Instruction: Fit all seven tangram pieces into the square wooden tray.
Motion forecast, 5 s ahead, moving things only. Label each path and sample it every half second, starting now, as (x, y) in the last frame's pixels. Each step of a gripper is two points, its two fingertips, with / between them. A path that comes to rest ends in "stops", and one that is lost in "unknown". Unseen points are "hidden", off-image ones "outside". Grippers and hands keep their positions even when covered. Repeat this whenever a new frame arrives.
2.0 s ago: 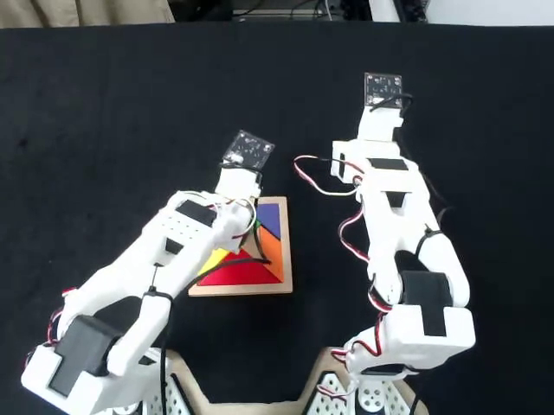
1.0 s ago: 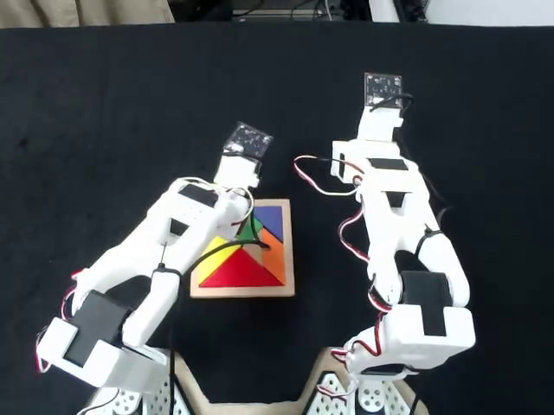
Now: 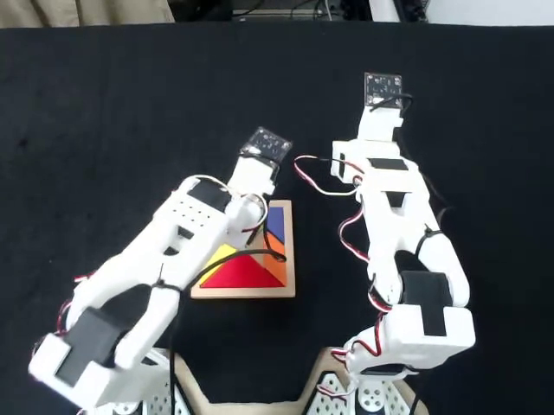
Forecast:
small blue triangle: hidden hidden (240, 230) (236, 231) (231, 229) (232, 224) (232, 220) (230, 222) (229, 221) (231, 217) (230, 213)
left gripper: (239, 232)/(246, 233) (238, 239)/(245, 239) (222, 249)/(229, 246) (206, 245)/(214, 243) (197, 240)/(204, 239) (206, 235)/(212, 235) (213, 232)/(219, 232) (209, 242)/(216, 241) (205, 246)/(212, 245) (204, 236)/(211, 236) (200, 227)/(207, 227)

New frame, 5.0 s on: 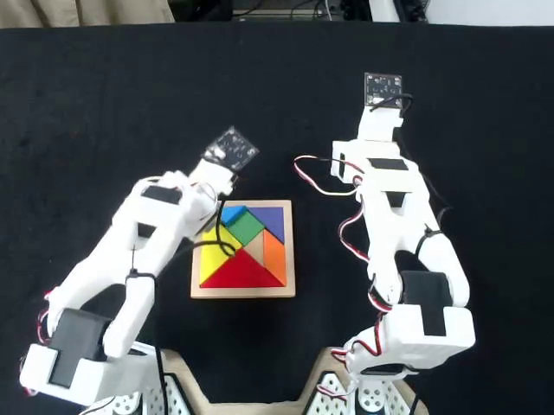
left gripper: (200, 227)/(207, 227) (216, 221)/(222, 222) (219, 223)/(226, 224) (220, 227)/(227, 228) (216, 224)/(223, 225) (199, 224)/(206, 224) (154, 237)/(161, 236) (156, 238)/(164, 236) (163, 231)/(171, 229) (119, 150)/(128, 147) (35, 150)/(45, 148)
right gripper: (364, 166)/(373, 166) (364, 166)/(373, 166) (364, 166)/(373, 166) (364, 166)/(373, 166) (364, 166)/(373, 166) (360, 171)/(368, 170) (336, 196)/(345, 195) (316, 220)/(324, 219) (314, 215)/(323, 213) (329, 151)/(338, 150) (389, 172)/(399, 169)

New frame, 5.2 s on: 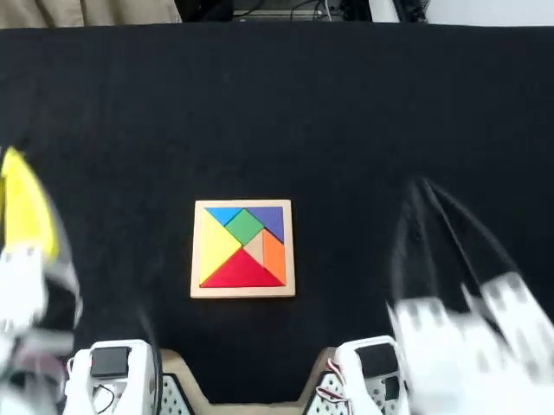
left gripper: (2, 150)/(11, 148) (0, 338)/(3, 336) (50, 294)/(60, 294) (82, 249)/(90, 250) (124, 227)/(132, 226) (119, 269)/(127, 268) (123, 284)/(131, 283) (126, 287)/(134, 285) stops
right gripper: (413, 180)/(423, 177) (450, 315)/(460, 312) (431, 311)/(441, 309) (412, 244)/(421, 241) (394, 200)/(403, 198) (374, 261)/(382, 260) (369, 275)/(378, 274) stops

